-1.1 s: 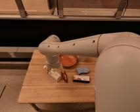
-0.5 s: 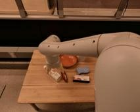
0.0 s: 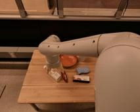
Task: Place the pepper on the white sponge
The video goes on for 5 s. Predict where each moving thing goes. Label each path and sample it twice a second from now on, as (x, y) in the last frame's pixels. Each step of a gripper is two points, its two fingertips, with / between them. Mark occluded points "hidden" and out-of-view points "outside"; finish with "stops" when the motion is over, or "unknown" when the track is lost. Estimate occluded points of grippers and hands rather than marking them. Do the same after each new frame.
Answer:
robot's right gripper: (48, 74)/(62, 72) (48, 74)/(62, 72) (49, 73)/(62, 72) (58, 59)/(71, 57) (59, 59)/(73, 57) (73, 62)/(86, 61) (68, 61)/(80, 60) (58, 69)/(70, 67) (58, 70)/(70, 68) (60, 75)/(71, 74) (63, 74)/(73, 73)

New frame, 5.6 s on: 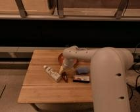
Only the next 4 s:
dark red pepper: (64, 76) (64, 76) (67, 74) (77, 72) (82, 72) (85, 71) (87, 70) (87, 69) (84, 69)
robot's right gripper: (60, 74)/(70, 72) (60, 75)/(66, 74) (63, 72)/(66, 72) (74, 68)/(77, 67) (84, 69)/(87, 69) (84, 69)/(87, 69) (87, 66)/(90, 67) (85, 66)/(88, 67) (81, 66)/(84, 66)

